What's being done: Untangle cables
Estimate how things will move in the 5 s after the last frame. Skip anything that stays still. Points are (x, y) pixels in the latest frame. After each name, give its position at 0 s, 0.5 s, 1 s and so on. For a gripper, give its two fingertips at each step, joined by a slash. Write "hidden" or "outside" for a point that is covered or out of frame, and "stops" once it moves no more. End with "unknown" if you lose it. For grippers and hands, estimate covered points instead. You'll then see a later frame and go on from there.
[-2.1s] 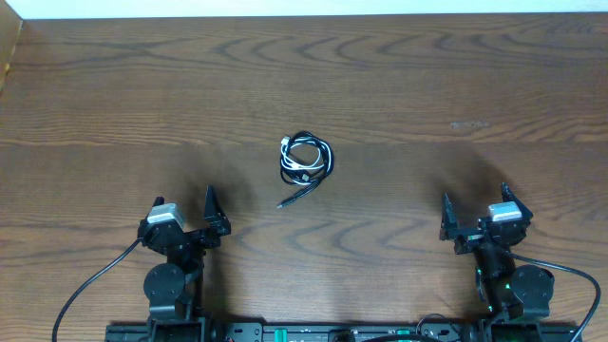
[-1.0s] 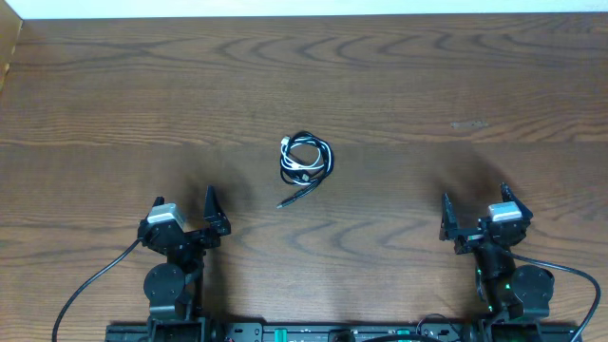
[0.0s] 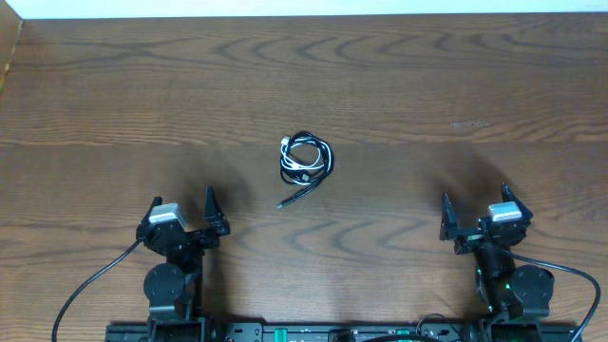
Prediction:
robot's left gripper: (162, 198)/(210, 189) (167, 197)/(215, 190) (169, 184)/(218, 178) (174, 152)/(224, 149) (186, 118)/(235, 117) (249, 119)/(291, 125) (273, 145)/(311, 153) (278, 149)/(298, 152) (285, 157)/(286, 157) (293, 99)/(294, 99) (310, 118)/(312, 118)
robot's right gripper: (445, 195)/(499, 186) (436, 199)/(488, 185) (431, 198)/(481, 180) (431, 169)/(481, 150) (419, 156)/(462, 135) (414, 144)/(453, 127) (413, 144)/(448, 131) (415, 143)/(447, 132) (416, 143)/(448, 132) (415, 144)/(445, 135) (412, 145)/(442, 139)

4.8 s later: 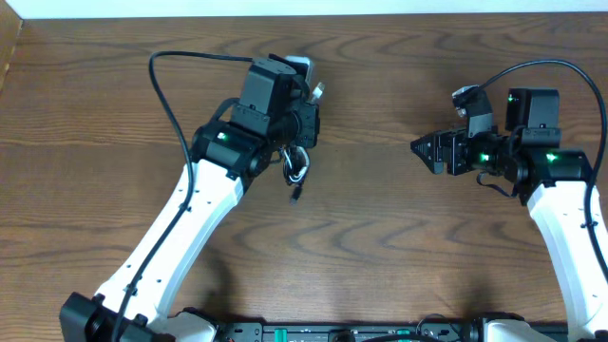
black cable: (296, 163) (323, 172) (323, 172) (322, 179) (321, 182) stops
white cable: (299, 147) (325, 164) (325, 166) (326, 174) (325, 177) stops
robot's left gripper: (311, 111)/(312, 112) (316, 137)/(318, 138) (321, 166)/(322, 166) (320, 180)/(322, 180) (308, 172)/(331, 178) (308, 151)/(332, 159) (310, 146)/(335, 154) (309, 145)/(334, 151) (302, 151)/(327, 155) (301, 160)/(323, 163) (307, 162)/(328, 165)
robot's right gripper: (413, 145)/(443, 138) (412, 145)/(442, 139) (412, 145)/(442, 139) (412, 145)/(442, 139) (412, 145)/(443, 139) (412, 145)/(443, 139) (412, 143)/(444, 139) (413, 141)/(444, 139) (421, 136)/(455, 141) (424, 135)/(459, 142) (424, 136)/(460, 142)

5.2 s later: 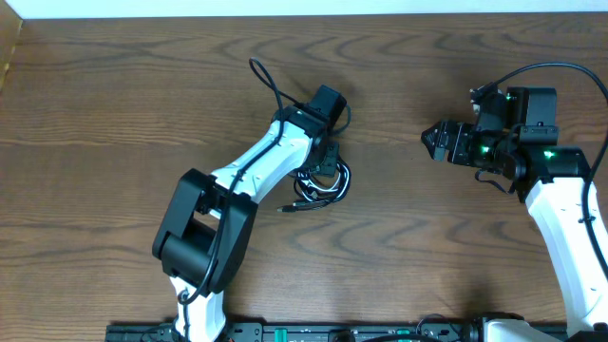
black cable: (321, 184) (321, 184) (321, 184) (321, 184) (321, 184) (321, 182) (321, 182) (324, 182) (338, 171) (358, 152) (362, 141)
white cable: (323, 179) (323, 179) (323, 179) (323, 179) (323, 179) (323, 179) (323, 179) (327, 179) (341, 167) (360, 146) (360, 135)
robot's left gripper: (306, 165)/(327, 169) (305, 166)/(327, 170) (302, 169)/(323, 172) (299, 171)/(320, 175) (296, 171)/(317, 175) (294, 173)/(315, 178) (297, 174)/(317, 180) (303, 174)/(314, 178) (319, 138)/(321, 139) (336, 136)/(338, 136) (339, 127)/(341, 128)
robot's right gripper: (424, 136)/(460, 142) (424, 136)/(460, 143) (423, 136)/(460, 143) (423, 137)/(460, 144) (424, 137)/(461, 144) (424, 137)/(461, 144) (424, 137)/(462, 144) (423, 137)/(462, 144) (423, 131)/(461, 138) (408, 128)/(431, 124) (398, 127)/(406, 123)

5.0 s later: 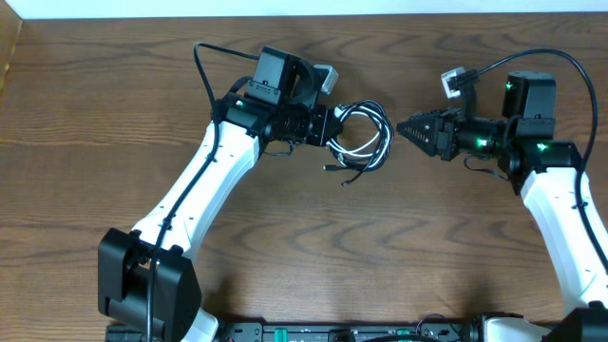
black cable: (362, 141) (362, 142) (362, 144) (370, 147) (377, 150) stops
white cable: (360, 135) (360, 136) (360, 139) (365, 144) (370, 150) stops
robot's left gripper: (339, 127)/(341, 128) (340, 128)/(342, 128) (335, 126)/(342, 128) (320, 119)/(341, 123) (322, 112)/(344, 113) (324, 107)/(346, 109) (332, 108)/(357, 113) (335, 110)/(363, 115) (344, 114)/(369, 125) (354, 124)/(370, 133) (362, 125)/(371, 131)
robot's right gripper: (398, 127)/(406, 123) (380, 129)/(383, 127) (384, 130)/(384, 130) (400, 132)/(400, 132) (393, 139)/(393, 139) (392, 141)/(392, 141) (392, 141)/(392, 141) (389, 142)/(389, 142) stops

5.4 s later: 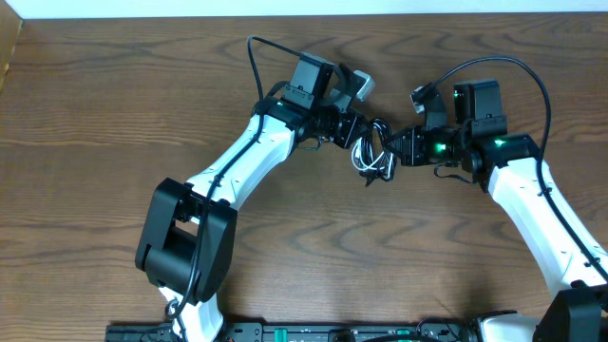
black cable: (377, 152) (376, 151) (379, 148) (395, 162) (408, 176) (425, 179) (425, 179) (425, 179) (422, 179) (406, 168) (395, 156)
white cable: (371, 152) (371, 151) (376, 149) (389, 161) (407, 173) (428, 174) (428, 174) (428, 174) (426, 174) (410, 163) (399, 151)
robot's left gripper: (369, 127)/(371, 128) (367, 122)/(376, 127) (382, 125)/(383, 126) (372, 122)/(373, 123) (370, 124)/(371, 125) (370, 124)/(372, 125) (397, 138)/(406, 142) (408, 158)/(428, 170) (402, 162)/(423, 173) (403, 162)/(405, 163) (396, 128)/(398, 129)
robot's right gripper: (386, 143)/(386, 143) (386, 143)/(386, 143) (386, 144)/(386, 144) (410, 153)/(410, 154) (410, 150)/(439, 159) (446, 151)/(477, 167) (468, 150)/(496, 169) (467, 153)/(495, 171) (466, 153)/(495, 171) (459, 153)/(490, 170) (447, 153)/(478, 168)

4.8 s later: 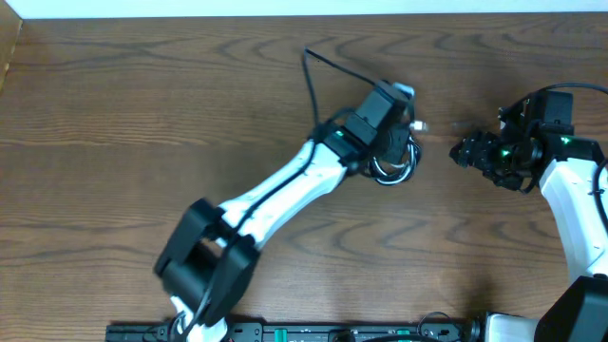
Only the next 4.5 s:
black cable: (393, 158) (395, 154) (389, 152) (387, 152) (384, 152) (381, 152) (380, 154) (394, 156) (398, 152) (398, 148)
white cable: (396, 153) (401, 147) (392, 142) (389, 138) (387, 138) (384, 138) (379, 137) (389, 145) (394, 144) (396, 142)
robot's left gripper: (398, 133)/(399, 134) (396, 135)/(398, 135) (388, 128)/(389, 129) (383, 120)/(384, 121) (384, 121)/(385, 121) (384, 121)/(385, 121) (362, 115)/(365, 115) (336, 105)/(348, 106) (357, 120)/(369, 122) (385, 136)/(393, 142)
robot's right gripper: (452, 152)/(483, 168) (438, 154)/(469, 167) (423, 150)/(454, 159) (414, 137)/(432, 141) (402, 137)/(413, 139) (400, 142)/(401, 142) (402, 144)/(402, 144) (406, 144)/(406, 144) (410, 141)/(410, 141) (414, 134)/(414, 134)

